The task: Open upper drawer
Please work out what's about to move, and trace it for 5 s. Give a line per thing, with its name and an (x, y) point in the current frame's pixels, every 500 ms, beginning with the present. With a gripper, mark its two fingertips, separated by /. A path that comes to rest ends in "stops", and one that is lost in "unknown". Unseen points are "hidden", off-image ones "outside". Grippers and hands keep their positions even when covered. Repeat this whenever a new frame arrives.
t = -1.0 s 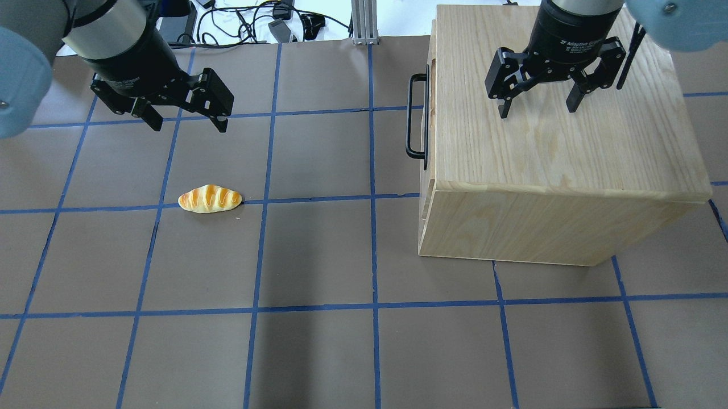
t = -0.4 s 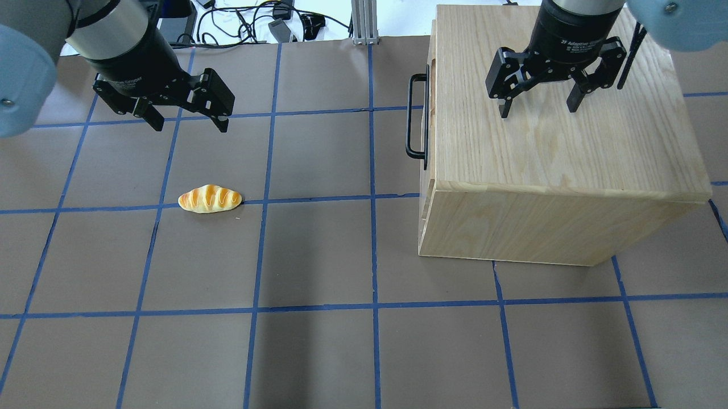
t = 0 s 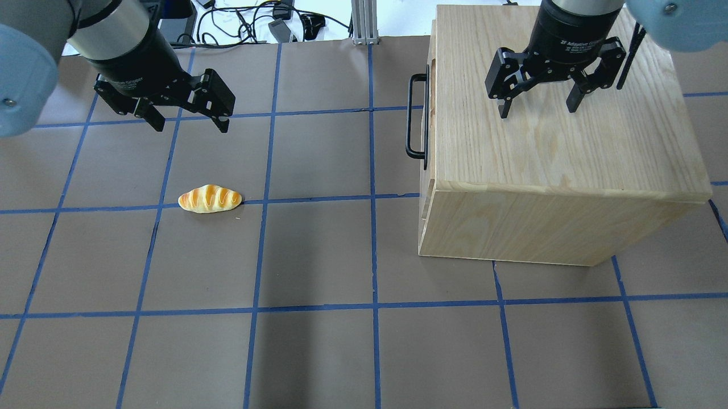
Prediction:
wooden upper drawer with black handle: (530, 118) (530, 118) (530, 118) (530, 118) (530, 118) (530, 118) (530, 118) (530, 118) (530, 118) (524, 118) (510, 118)
robot's left gripper: (165, 127)/(224, 128) (167, 131)/(225, 132) (178, 130)/(235, 128) (248, 122)/(297, 105) (332, 121)/(377, 97) (371, 130)/(415, 107) (376, 134)/(420, 113) (376, 137)/(420, 119) (374, 138)/(418, 122) (366, 137)/(410, 124) (348, 136)/(392, 128)

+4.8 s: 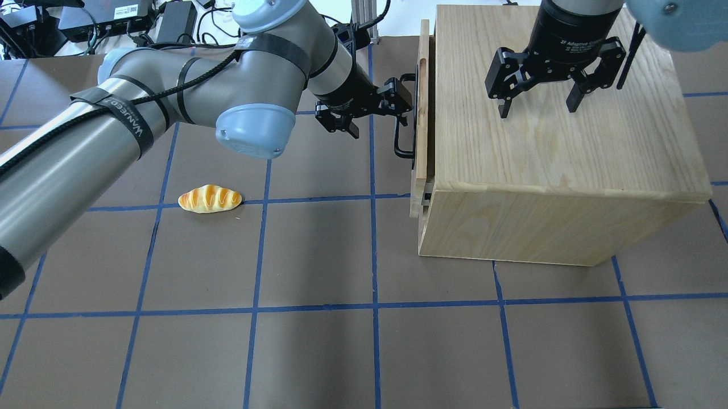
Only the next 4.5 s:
wooden upper drawer with black handle: (519, 118) (501, 118) (480, 118) (456, 118) (437, 117) (425, 117) stops
robot's left gripper: (359, 134)/(404, 123) (338, 135)/(382, 129) (321, 131)/(366, 125) (295, 127)/(339, 121) (277, 127)/(320, 120) (264, 127)/(307, 119) (240, 123)/(288, 115) (158, 124)/(216, 121) (131, 129)/(193, 127) (129, 126)/(190, 125)

